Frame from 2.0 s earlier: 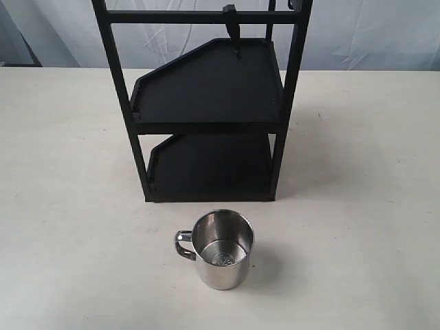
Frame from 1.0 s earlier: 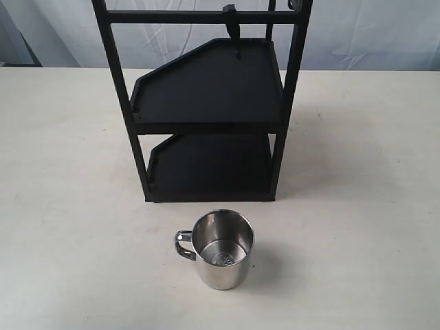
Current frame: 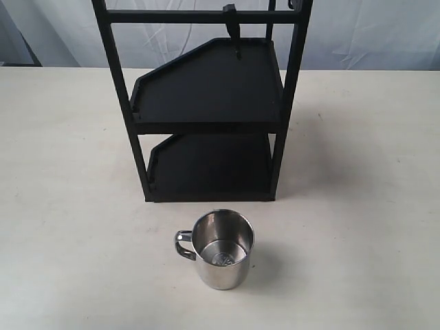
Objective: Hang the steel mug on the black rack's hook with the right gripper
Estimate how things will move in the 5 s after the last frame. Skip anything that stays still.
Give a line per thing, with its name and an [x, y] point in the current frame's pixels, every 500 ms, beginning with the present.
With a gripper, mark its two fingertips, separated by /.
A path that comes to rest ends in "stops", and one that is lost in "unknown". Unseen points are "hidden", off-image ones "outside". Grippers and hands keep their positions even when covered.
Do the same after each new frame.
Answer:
steel mug: [220, 249] [220, 249] [220, 249] [220, 249] [222, 249] [226, 252] [221, 239] [246, 143] [246, 104] stops
robot's right gripper: outside [413, 179]/[413, 179] [305, 190]/[305, 190] [264, 215]/[292, 216] [239, 237]/[263, 232] [251, 250]/[253, 250] [242, 255]/[244, 255] [260, 159]/[260, 161] [255, 130]/[255, 132] stops

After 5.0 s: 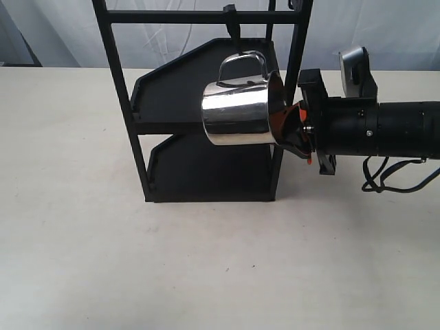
steel mug: [243, 106] [243, 105] [243, 104] [243, 103] [244, 103] [247, 100] [246, 99] [236, 99] [238, 99] [244, 99] [246, 98]
robot's right gripper: [253, 133]/[254, 135] [255, 133]/[256, 135] [257, 133]/[258, 134] [251, 129]/[252, 130] [255, 130]/[256, 132] [254, 121]/[265, 138] [257, 116]/[269, 132] [262, 119]/[276, 134] [261, 119]/[274, 134] [270, 105]/[282, 120] [287, 100]/[302, 113]

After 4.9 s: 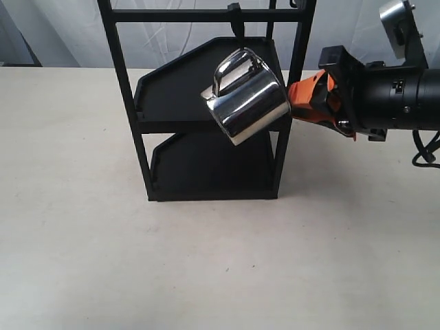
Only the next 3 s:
robot's right gripper: [281, 97]/[295, 112] [326, 88]/[347, 97] [361, 116]/[384, 114] outside outside stops

